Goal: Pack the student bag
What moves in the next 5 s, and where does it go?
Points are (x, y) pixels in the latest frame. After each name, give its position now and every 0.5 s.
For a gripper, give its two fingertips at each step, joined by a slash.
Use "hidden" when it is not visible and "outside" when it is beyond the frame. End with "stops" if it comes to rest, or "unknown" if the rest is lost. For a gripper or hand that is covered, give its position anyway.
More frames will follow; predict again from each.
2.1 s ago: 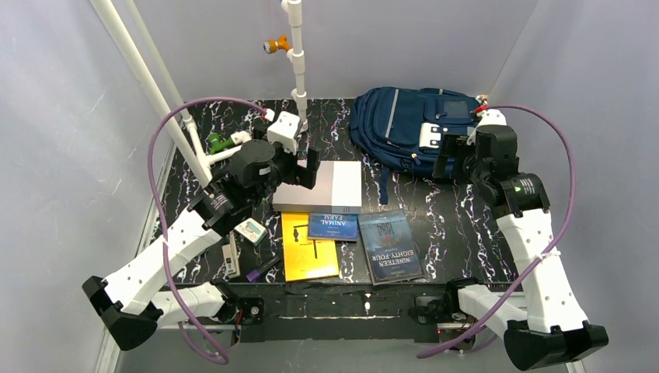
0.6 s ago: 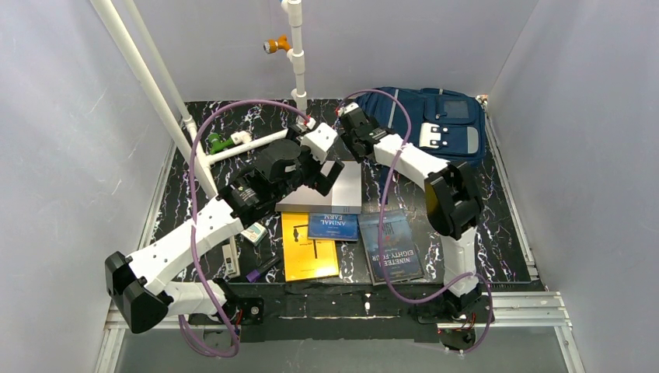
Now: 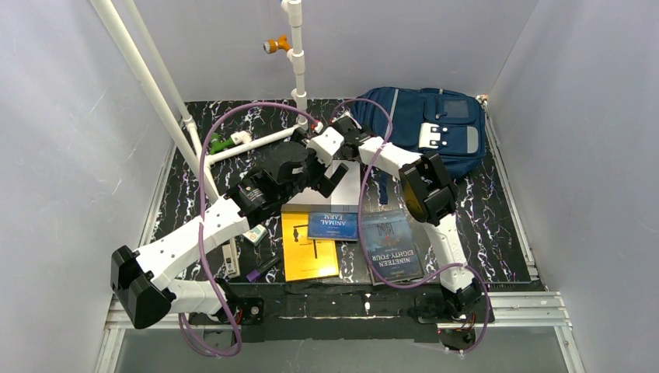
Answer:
navy blue backpack: (417, 131) (417, 130) (419, 127) (418, 128) (411, 133) (411, 145) (416, 150) (420, 150) (422, 146) stops
left gripper: (327, 197)/(347, 167) (332, 198)/(351, 169) (345, 206)/(362, 177) (355, 192)/(356, 158) (347, 162)/(362, 153) (365, 146)/(373, 139) (375, 143)/(380, 138) (381, 144)/(386, 140) (386, 143)/(391, 138) stops
right gripper: (350, 152)/(356, 144) (352, 149)/(358, 141) (362, 130)/(370, 125) (383, 122)/(390, 120) (387, 129)/(394, 124) (396, 148)/(399, 141) (404, 157)/(408, 146) (411, 183)/(419, 179) (413, 205)/(422, 215) (410, 208)/(416, 215) (409, 208)/(415, 215)

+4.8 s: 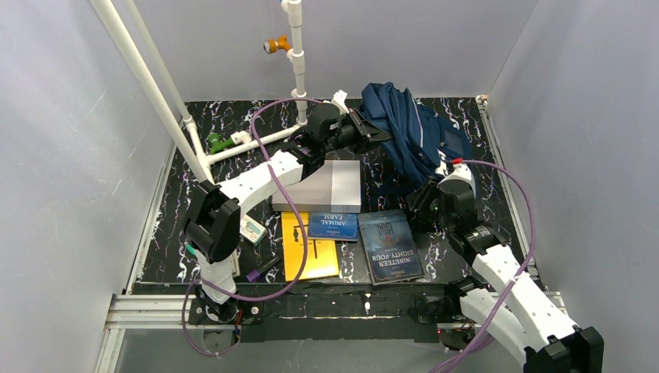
navy blue backpack: (421, 142) (421, 141) (422, 142) (423, 143) (425, 152) (426, 158) (430, 168) (432, 177) stops
left gripper: (388, 141)/(392, 136) (392, 142)/(396, 137) (395, 144)/(399, 139) (395, 146)/(399, 142) (396, 151)/(400, 146) (395, 148)/(399, 143) (394, 159)/(398, 153) (393, 169)/(397, 164) (389, 171)/(393, 167) (384, 174)/(388, 169) (371, 186)/(377, 179)
right gripper: (408, 207)/(414, 214) (411, 208)/(416, 215) (414, 206)/(419, 213) (415, 202)/(420, 210) (407, 179)/(415, 190) (406, 157)/(411, 164) (403, 156)/(409, 162) (405, 175)/(411, 184) (412, 186)/(416, 194) (419, 183)/(422, 191) (415, 179)/(420, 190)

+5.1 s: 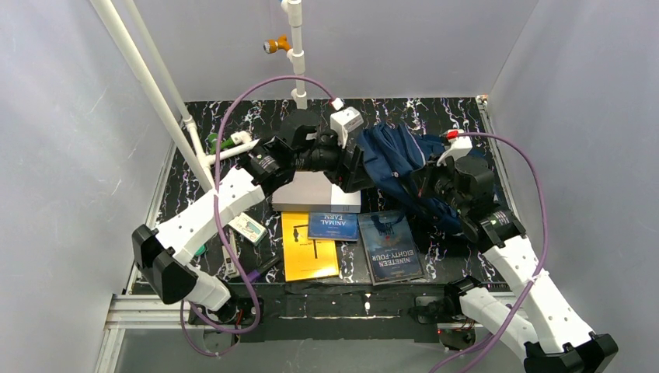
navy blue backpack: (428, 179) (431, 181) (430, 181) (432, 181) (431, 181) (429, 182) (430, 179) (426, 174) (417, 171) stops
left gripper: (368, 190)/(374, 181) (382, 198)/(392, 186) (389, 196)/(397, 186) (392, 190)/(399, 181) (394, 187)/(402, 180) (395, 186)/(402, 179) (383, 182)/(390, 175) (374, 180)/(381, 173) (373, 183)/(380, 177) stops

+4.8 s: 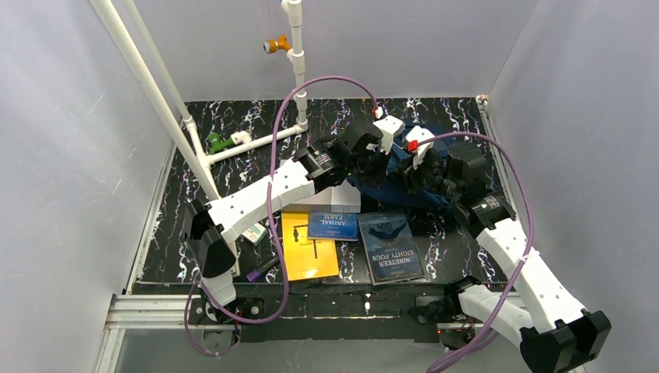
navy blue backpack: (413, 170) (411, 170) (404, 169) (401, 168) (398, 167) (397, 172) (397, 177) (401, 178) (408, 178) stops
left gripper: (373, 184)/(380, 178) (373, 184)/(380, 178) (351, 162)/(356, 156) (347, 159)/(351, 153) (350, 163)/(354, 158) (351, 166)/(355, 160) (352, 167)/(355, 161) (352, 169)/(355, 163) (355, 187)/(360, 182) (356, 195)/(363, 190) (344, 176)/(350, 171)
right gripper: (403, 179)/(409, 189) (403, 179)/(409, 189) (403, 177)/(407, 185) (398, 177)/(403, 187) (391, 178)/(399, 192) (379, 177)/(387, 193) (372, 181)/(378, 190) (369, 181)/(374, 187) (377, 182)/(382, 188) (382, 182)/(387, 190) (387, 184)/(392, 192)

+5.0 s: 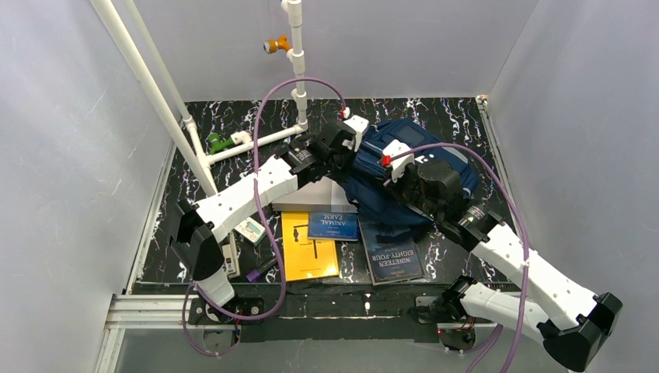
navy blue backpack: (409, 175) (405, 179) (408, 181) (412, 180) (417, 178) (417, 180) (418, 184) (445, 158) stops
left gripper: (343, 175)/(349, 170) (339, 174)/(344, 168) (353, 183)/(358, 178) (357, 181)/(361, 175) (360, 179)/(364, 173) (352, 161)/(357, 156) (342, 160)/(353, 157) (323, 179)/(333, 146) (314, 191)/(312, 155) (318, 186)/(294, 154) (324, 179)/(294, 148)
right gripper: (387, 184)/(392, 192) (397, 186)/(402, 193) (388, 198)/(402, 213) (389, 189)/(399, 200) (390, 179)/(397, 187) (408, 173)/(414, 182) (409, 170)/(415, 179) (413, 150)/(420, 159) (401, 148)/(409, 173) (357, 174)/(379, 187) (349, 186)/(371, 199)

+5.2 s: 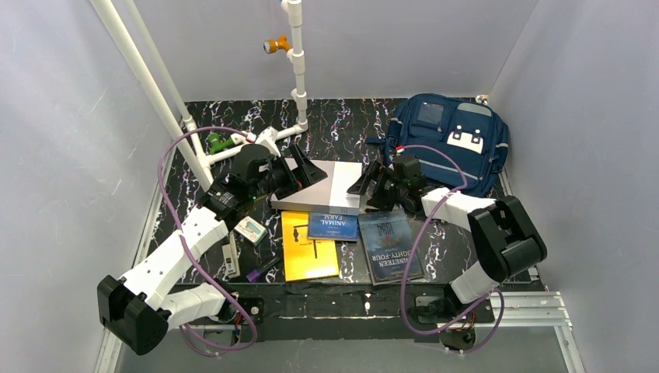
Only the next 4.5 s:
thick grey and white book: (317, 186) (314, 185) (322, 175) (321, 170) (323, 158) (347, 145) (341, 186) (343, 194) (343, 177) (343, 158)
blue Animal Farm book: (334, 213) (333, 212) (346, 204) (356, 196) stops
left gripper: (327, 176)/(295, 145) (324, 172)/(289, 143) (322, 173)/(288, 144) (320, 173)/(289, 144) (311, 172)/(294, 146) (293, 173)/(307, 155) (297, 191)/(314, 175) (298, 220)/(319, 195) (308, 210)/(325, 192) (320, 198)/(332, 186)
right gripper: (348, 191)/(369, 204) (341, 191)/(361, 206) (348, 179)/(364, 191) (346, 175)/(360, 184) (342, 165)/(355, 176) (352, 149)/(361, 165) (332, 197)/(338, 209) (335, 214)/(339, 226) (339, 205)/(344, 216) (343, 194)/(349, 205)

